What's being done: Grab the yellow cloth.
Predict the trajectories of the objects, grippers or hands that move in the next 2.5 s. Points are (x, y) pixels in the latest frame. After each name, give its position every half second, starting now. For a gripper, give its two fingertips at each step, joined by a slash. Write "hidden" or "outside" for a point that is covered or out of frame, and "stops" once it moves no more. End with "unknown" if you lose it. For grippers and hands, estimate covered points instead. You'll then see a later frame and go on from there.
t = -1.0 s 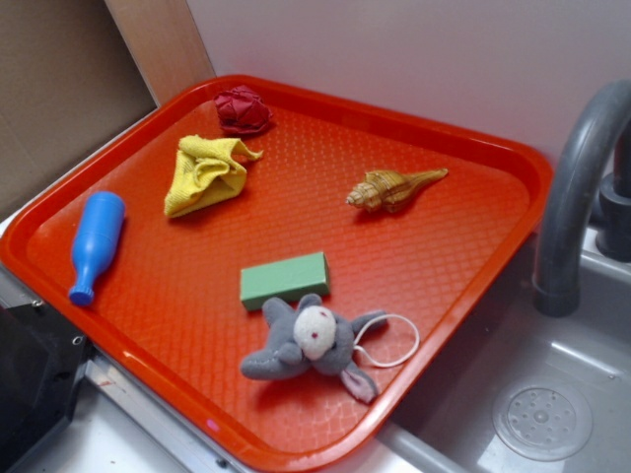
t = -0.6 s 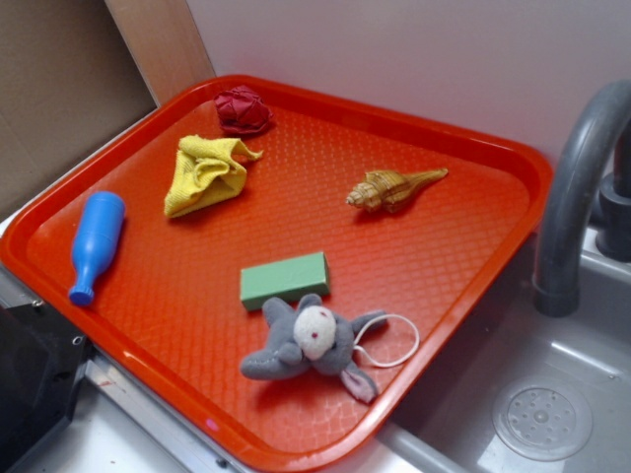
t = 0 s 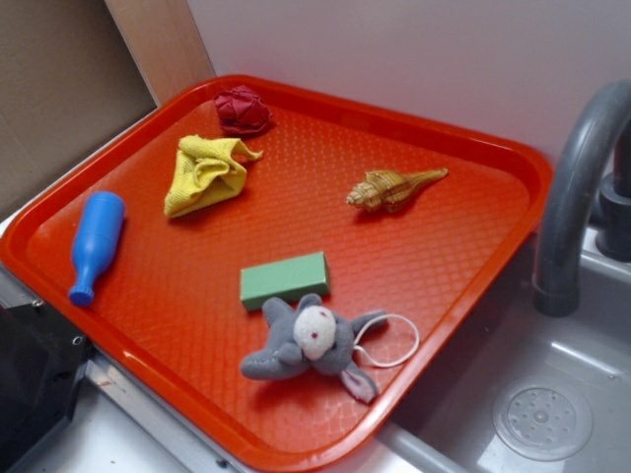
robot's right gripper: outside outside/(67, 19) (226, 56)/(185, 103) (255, 134)/(216, 171) (250, 170)/(220, 204) (225, 121)/(222, 147)

